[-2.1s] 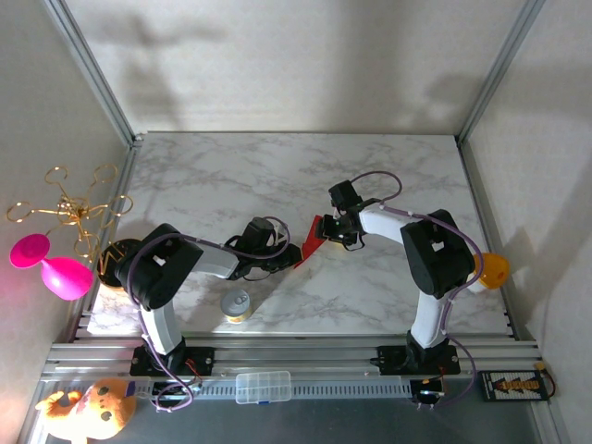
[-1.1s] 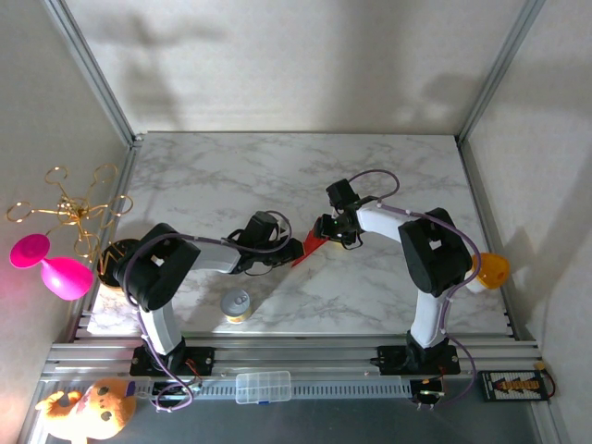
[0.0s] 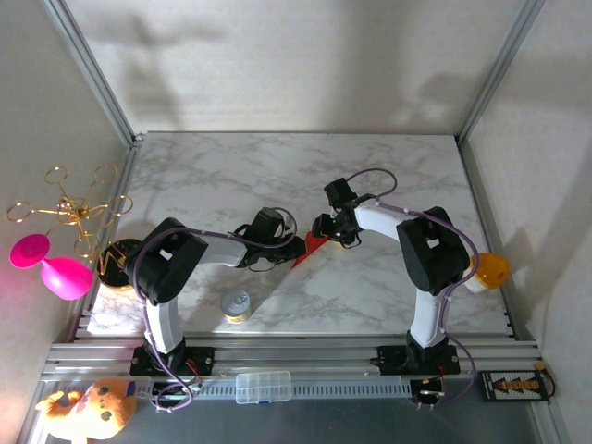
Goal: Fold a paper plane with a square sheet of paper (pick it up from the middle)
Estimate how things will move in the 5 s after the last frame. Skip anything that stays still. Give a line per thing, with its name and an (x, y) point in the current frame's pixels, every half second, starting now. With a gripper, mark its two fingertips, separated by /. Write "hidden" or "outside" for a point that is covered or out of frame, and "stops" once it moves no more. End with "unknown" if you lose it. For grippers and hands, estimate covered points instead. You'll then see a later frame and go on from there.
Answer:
robot's right gripper: (319, 240)/(336, 244) (321, 240)/(336, 243) (323, 240)/(336, 244) (324, 240)/(336, 243) (319, 234)/(335, 239) (322, 219)/(331, 223) (311, 234)/(313, 235) (313, 242)/(315, 243) stops

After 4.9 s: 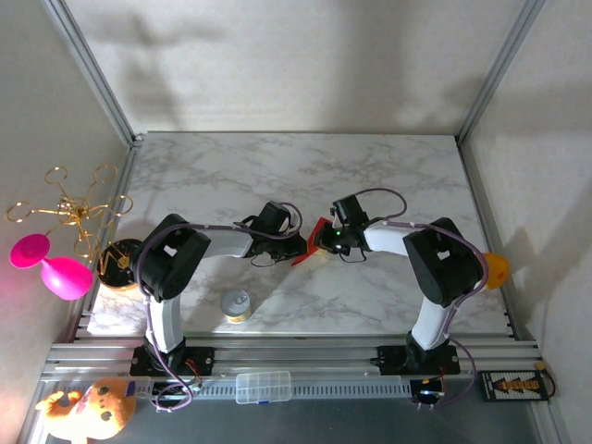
robot's left gripper: (304, 253)/(306, 252) (303, 252)/(307, 251) (294, 244)/(300, 242) (307, 253)/(308, 253) (306, 256)/(307, 256) (304, 256)/(306, 256) (303, 255)/(305, 255) (300, 258)/(301, 257) stops

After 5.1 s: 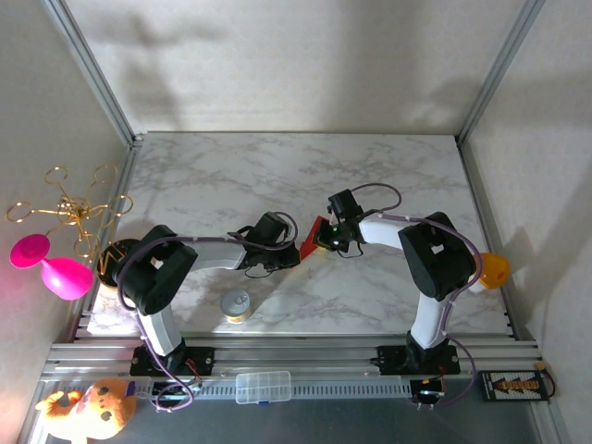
robot's left gripper: (296, 261)/(298, 261) (295, 262)/(296, 262) (290, 265)/(291, 265) (290, 259)/(291, 259) (301, 256)/(301, 256) stops
robot's right gripper: (316, 244)/(318, 245) (316, 244)/(318, 245) (316, 244)/(318, 245) (316, 244)/(318, 245) (316, 244)/(318, 245) (313, 240)/(316, 241) (308, 243)/(310, 244) (309, 246)/(311, 247) (309, 245)/(311, 246) (321, 238)/(322, 238) (325, 232)/(326, 233)

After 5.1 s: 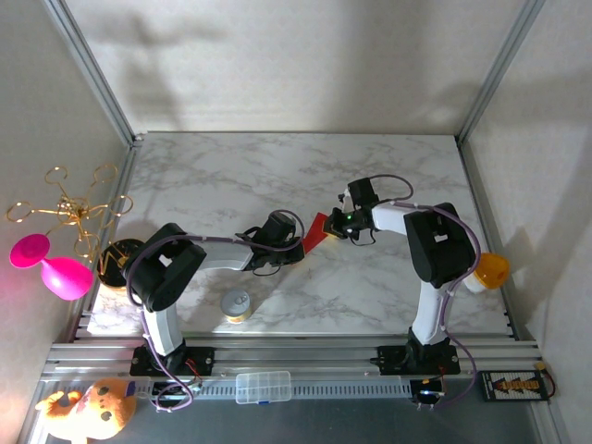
robot's left gripper: (301, 254)/(301, 254) (301, 253)/(301, 253) (301, 253)/(301, 253) (302, 253)/(302, 253) (310, 248)/(311, 248) (313, 249)/(313, 249) (303, 259)/(303, 259) (295, 265)/(296, 265) (255, 224)/(271, 219) (225, 225)/(253, 213) (223, 227)/(251, 216)
robot's right gripper: (325, 231)/(327, 232) (343, 216)/(344, 217) (352, 206)/(354, 207) (319, 228)/(321, 229) (317, 233)/(318, 234) (317, 234)/(318, 234) (317, 234)/(318, 235) (316, 234)/(318, 235) (316, 214)/(326, 217) (317, 216)/(336, 221) (315, 225)/(327, 229)

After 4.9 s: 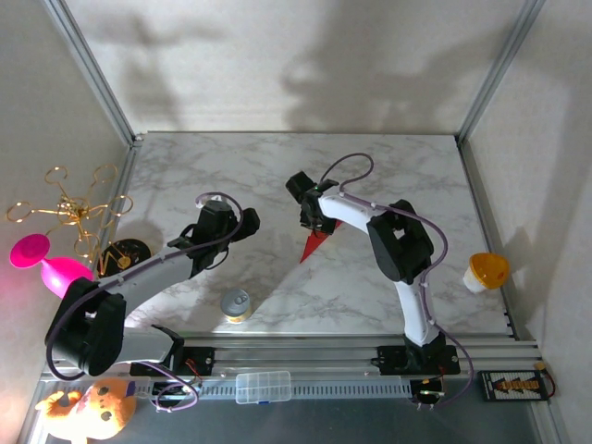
red paper plane: (320, 232) (322, 234) (322, 233) (310, 225) (273, 223) (276, 224) (276, 225) (276, 225) (278, 225) (281, 227) (284, 229)
robot's left gripper: (223, 226)/(251, 215) (225, 229)/(253, 218) (227, 230)/(255, 219) (227, 229)/(253, 217) (228, 230)/(243, 214) (256, 233)/(261, 227) (265, 235)/(269, 230) (266, 233)/(269, 229) (268, 229)/(270, 226) (272, 223)/(272, 223) (275, 224)/(275, 224)
robot's right gripper: (314, 224)/(326, 228) (319, 228)/(328, 231) (324, 228)/(326, 229) (316, 212)/(316, 212) (282, 214)/(282, 214) (286, 215)/(286, 216) (285, 216)/(285, 216) (285, 216)/(285, 216) (285, 216)/(285, 216) (288, 219)/(291, 220) (289, 223)/(298, 226)

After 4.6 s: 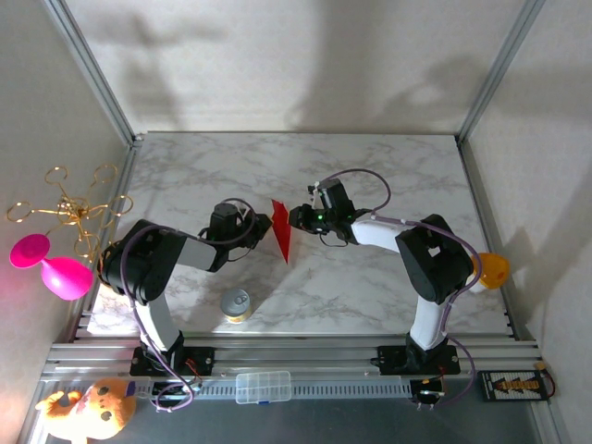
red paper plane: (281, 228) (284, 230) (287, 232) (286, 233) (285, 234) (285, 235) (285, 234) (290, 233) stops
robot's left gripper: (273, 222)/(273, 222) (276, 224)/(276, 224) (272, 228)/(272, 228) (267, 234)/(267, 234) (266, 234)/(266, 234) (270, 233)/(270, 233) (266, 234)/(266, 234) (263, 230)/(269, 225) (284, 238)/(290, 235) stops
robot's right gripper: (289, 220)/(294, 222) (288, 224)/(297, 227) (299, 229)/(299, 229) (303, 234)/(303, 234) (301, 230)/(305, 233) (297, 230)/(303, 232) (305, 233)/(305, 233) stops

